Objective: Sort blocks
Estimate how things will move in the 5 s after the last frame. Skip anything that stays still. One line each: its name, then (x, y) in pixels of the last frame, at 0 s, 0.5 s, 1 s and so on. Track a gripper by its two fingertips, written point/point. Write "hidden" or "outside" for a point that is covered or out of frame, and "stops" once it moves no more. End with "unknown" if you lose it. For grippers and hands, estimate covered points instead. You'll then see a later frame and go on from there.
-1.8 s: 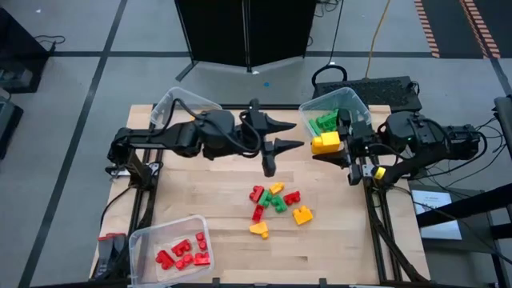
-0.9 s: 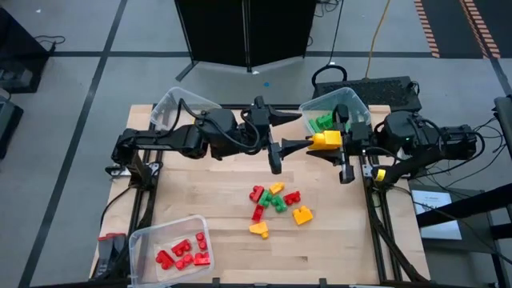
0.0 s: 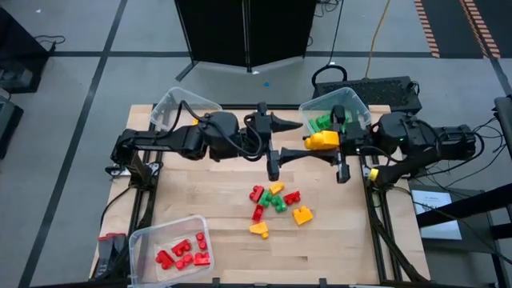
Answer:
yellow rectangular block: (322, 141) (316, 143) (310, 145) (307, 146) (305, 143) (300, 139) (294, 136) (278, 138) (263, 140) stops
robot's left gripper: (303, 126)/(307, 146) (303, 130)/(307, 149) (306, 129)/(310, 148) (305, 129)/(309, 148) (308, 139)/(309, 144) (308, 141)/(308, 142) (290, 121)/(291, 122) (258, 110)/(259, 111) (222, 93)/(223, 94) (198, 109)/(199, 109) (188, 114)/(198, 118)
robot's right gripper: (305, 148)/(305, 139) (295, 153)/(295, 144) (294, 154)/(293, 145) (291, 155)/(290, 146) (291, 155)/(290, 146) (291, 155)/(290, 144) (292, 161)/(291, 139) (297, 168)/(296, 148) stops

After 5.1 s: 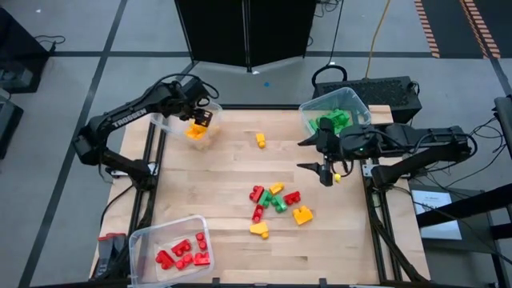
yellow rectangular block: (260, 140) (260, 140) hidden (260, 140) (260, 140) (261, 139) (261, 132) (268, 101) (278, 84) (280, 91) (278, 94)
robot's left gripper: (189, 114)/(199, 118) (197, 110)/(208, 116) (191, 108)/(202, 113) (190, 107)/(201, 113) (189, 105)/(201, 111) (190, 105)/(201, 111) (190, 105)/(201, 111) (204, 100)/(214, 106) (240, 75)/(244, 79) (257, 85)/(256, 87) (263, 94)/(262, 96)
robot's right gripper: (298, 164)/(299, 145) (263, 157)/(265, 140) (261, 150)/(259, 135) (257, 142)/(255, 128) (261, 147)/(259, 134) (264, 144)/(262, 132) (265, 139)/(264, 134) (256, 104)/(257, 98) (279, 83)/(280, 75) (276, 99)/(276, 90) (273, 99)/(273, 90)

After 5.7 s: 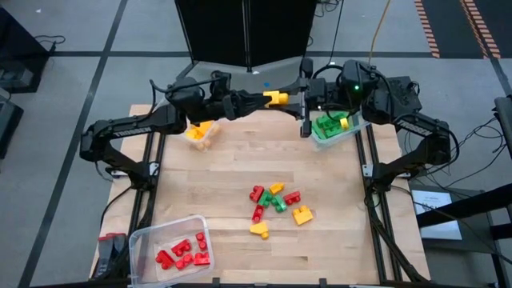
yellow rectangular block: (275, 98) (272, 102) (269, 104) (269, 104) (270, 105) (241, 112) (212, 119) (200, 123) (199, 125) (198, 126) hidden
robot's left gripper: (270, 96)/(268, 98) (273, 100)/(271, 102) (274, 104)/(272, 106) (274, 108)/(274, 108) (274, 108)/(274, 108) (273, 107)/(272, 107) (226, 96)/(227, 96) (189, 103)/(191, 103) (181, 106)/(192, 108) (197, 119)/(207, 125) (199, 123)/(209, 129)
robot's right gripper: (271, 103)/(271, 94) (266, 109)/(266, 100) (265, 109)/(265, 100) (265, 109)/(265, 100) (265, 110)/(265, 101) (273, 120)/(272, 97) (313, 104)/(317, 83) (322, 116)/(324, 96) (311, 140)/(310, 123) (287, 186)/(280, 172) (279, 193)/(273, 181)

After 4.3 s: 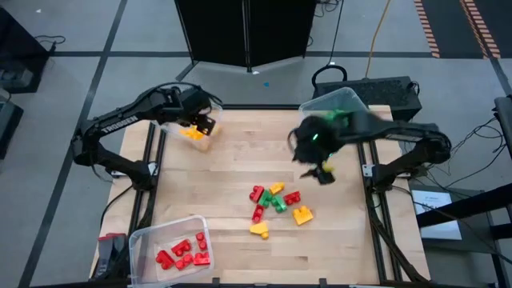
yellow curved block: (276, 188) (276, 188) (276, 188) (273, 180) (259, 138) (256, 118) (257, 114) (256, 113) (257, 116) stops
robot's left gripper: (193, 116)/(203, 121) (199, 122)/(208, 127) (199, 123)/(209, 129) (200, 123)/(210, 128) (229, 115)/(238, 119) (244, 108)/(250, 111) (246, 110)/(251, 113) (250, 114)/(256, 117) (253, 113)/(259, 115) (252, 114)/(259, 117) (255, 117)/(262, 120)
robot's right gripper: (301, 175)/(294, 160) (279, 192)/(273, 179) (276, 190)/(271, 180) (274, 184)/(271, 179) (256, 137)/(256, 130) (254, 122)/(254, 114) (256, 117)/(257, 110) (255, 115)/(256, 107) (254, 120)/(255, 113) stops

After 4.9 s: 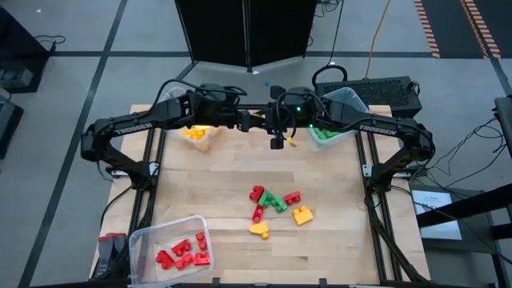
yellow curved block: (258, 118) (258, 118) (258, 118) (252, 114) hidden hidden hidden hidden (200, 118) stops
red block: (292, 198) (292, 198) (292, 198) (292, 198) (292, 198) (292, 198) (292, 198) (292, 198) (291, 198) (288, 198) (283, 188)
robot's left gripper: (254, 117)/(260, 119) (257, 119)/(261, 120) (259, 119)/(260, 120) (251, 115)/(253, 116) (214, 112)/(216, 113) (183, 111)/(191, 113) (194, 121)/(205, 127) (213, 142)/(223, 151) stops
robot's right gripper: (254, 123)/(254, 115) (254, 122)/(255, 115) (253, 125)/(254, 111) (257, 127)/(257, 114) (264, 131)/(264, 118) (269, 138)/(267, 125) (290, 179)/(285, 169) (291, 195)/(287, 185) (292, 199)/(289, 189) (289, 201)/(288, 194) (285, 189)/(285, 187)

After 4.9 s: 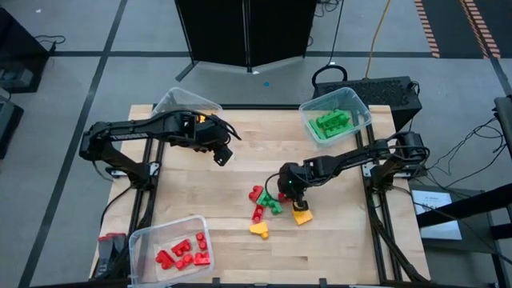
red block: (286, 196) (275, 155) (279, 118) (283, 98) (279, 100) (276, 102) (273, 104) (269, 105) (266, 105) (266, 104) (247, 136)
robot's left gripper: (215, 140)/(225, 149) (236, 134)/(246, 142) (257, 105)/(264, 116) (265, 96)/(273, 110) (266, 94)/(273, 108) (266, 91)/(273, 104) (269, 91)/(276, 104) (269, 91)/(276, 103) (271, 94)/(275, 100) stops
robot's right gripper: (286, 195)/(286, 193) (274, 158)/(274, 155) (290, 104)/(291, 102) (286, 97)/(286, 95) (283, 101)/(284, 98) (277, 107)/(278, 104) (278, 105)/(278, 102) (274, 107)/(274, 104) (272, 108)/(273, 105) (272, 114)/(274, 101) (284, 123)/(286, 109)

